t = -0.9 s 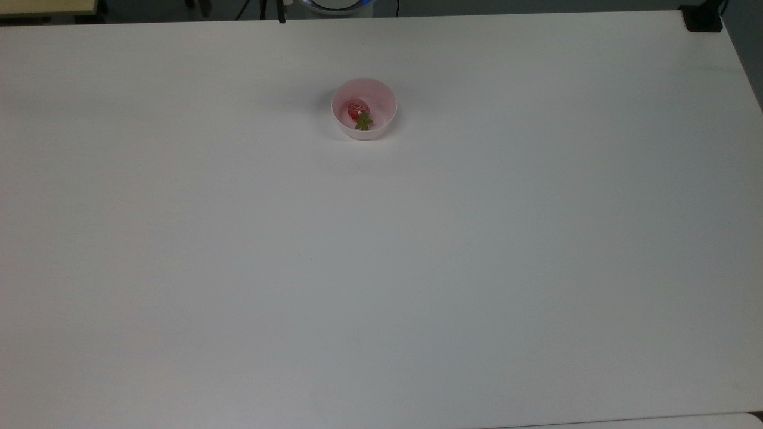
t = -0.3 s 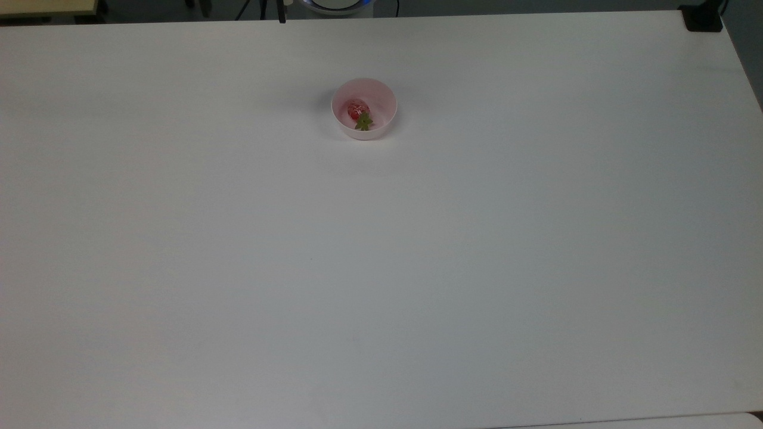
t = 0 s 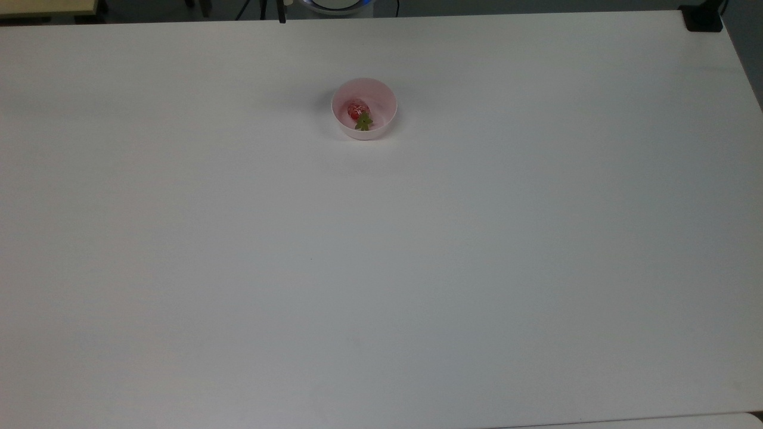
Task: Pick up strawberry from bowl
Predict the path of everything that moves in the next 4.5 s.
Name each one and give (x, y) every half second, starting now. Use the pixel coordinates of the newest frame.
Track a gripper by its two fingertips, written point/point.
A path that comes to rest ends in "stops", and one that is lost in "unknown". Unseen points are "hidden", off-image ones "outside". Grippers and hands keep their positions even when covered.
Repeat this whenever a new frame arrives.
red toy strawberry: (360, 114) (360, 114) (360, 114) (360, 114) (360, 114) (360, 112) (325, 93) (271, 116) (259, 141) (259, 145)
robot gripper: (207, 17)/(283, 23) (218, 26)/(290, 28) (286, 62)/(347, 66) (333, 103)/(368, 103) (346, 116)/(373, 114) (348, 114)/(372, 112) (313, 97)/(338, 95) (259, 120)/(285, 119) (232, 142)/(279, 145) (214, 96)/(280, 108)

